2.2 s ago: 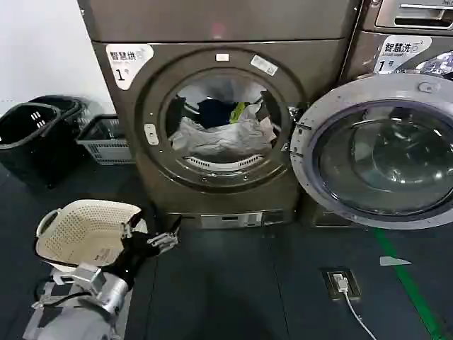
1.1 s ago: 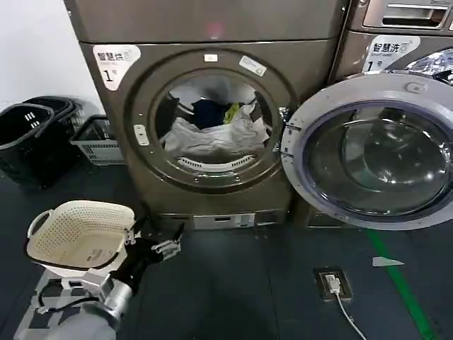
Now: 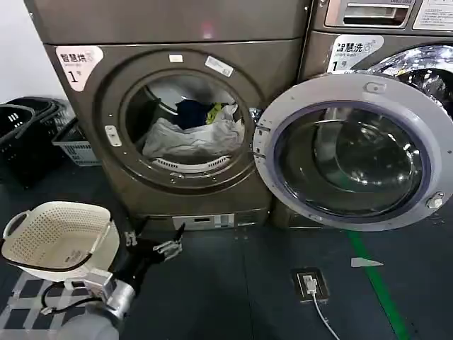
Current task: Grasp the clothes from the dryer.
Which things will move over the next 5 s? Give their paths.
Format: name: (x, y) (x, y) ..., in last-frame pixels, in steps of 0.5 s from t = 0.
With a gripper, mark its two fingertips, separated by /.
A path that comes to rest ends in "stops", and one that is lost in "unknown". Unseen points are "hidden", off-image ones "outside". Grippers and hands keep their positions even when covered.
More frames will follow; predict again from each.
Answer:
light grey garment: (193, 138) (182, 139) (178, 139) (179, 139) (178, 142) (177, 146) (177, 151) (177, 156) (176, 163) (173, 172) (170, 181)
robot's left gripper: (165, 222)/(191, 229) (162, 222)/(188, 229) (160, 223)/(186, 229) (160, 222)/(186, 229) (160, 223)/(187, 230) (158, 222)/(185, 229) (149, 220)/(177, 225) stops

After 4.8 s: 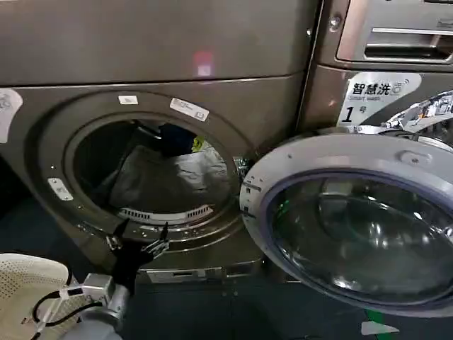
light grey garment: (171, 177) (168, 187) (161, 198) (156, 211) stops
robot's left gripper: (148, 222)/(176, 227) (148, 221)/(176, 227) (145, 216)/(173, 223) (154, 194)/(176, 211) (181, 184)/(192, 206) (188, 188)/(192, 210) (190, 190)/(192, 212) (191, 196)/(191, 216) (194, 198)/(193, 218) (196, 203)/(196, 222) (194, 210)/(194, 228)

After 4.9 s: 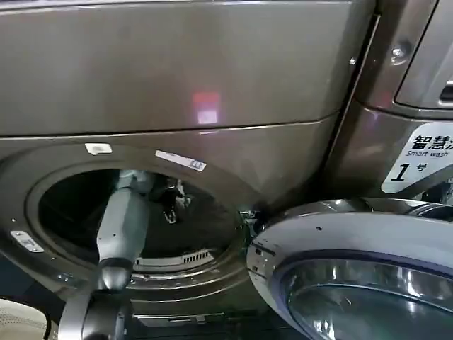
light grey garment: (157, 210) (156, 211) (155, 212) (157, 211) (162, 210) (164, 210) (173, 211) (184, 212) (182, 204) (177, 204) (172, 212)
robot's left gripper: (195, 208)/(195, 226) (192, 214)/(192, 233) (193, 222)/(193, 226) (194, 222)/(194, 225) (195, 220)/(195, 223) (195, 220)/(195, 223) (206, 214)/(206, 214) (214, 189)/(214, 189) (206, 162)/(206, 162) (186, 152)/(186, 152) (169, 168)/(169, 168)

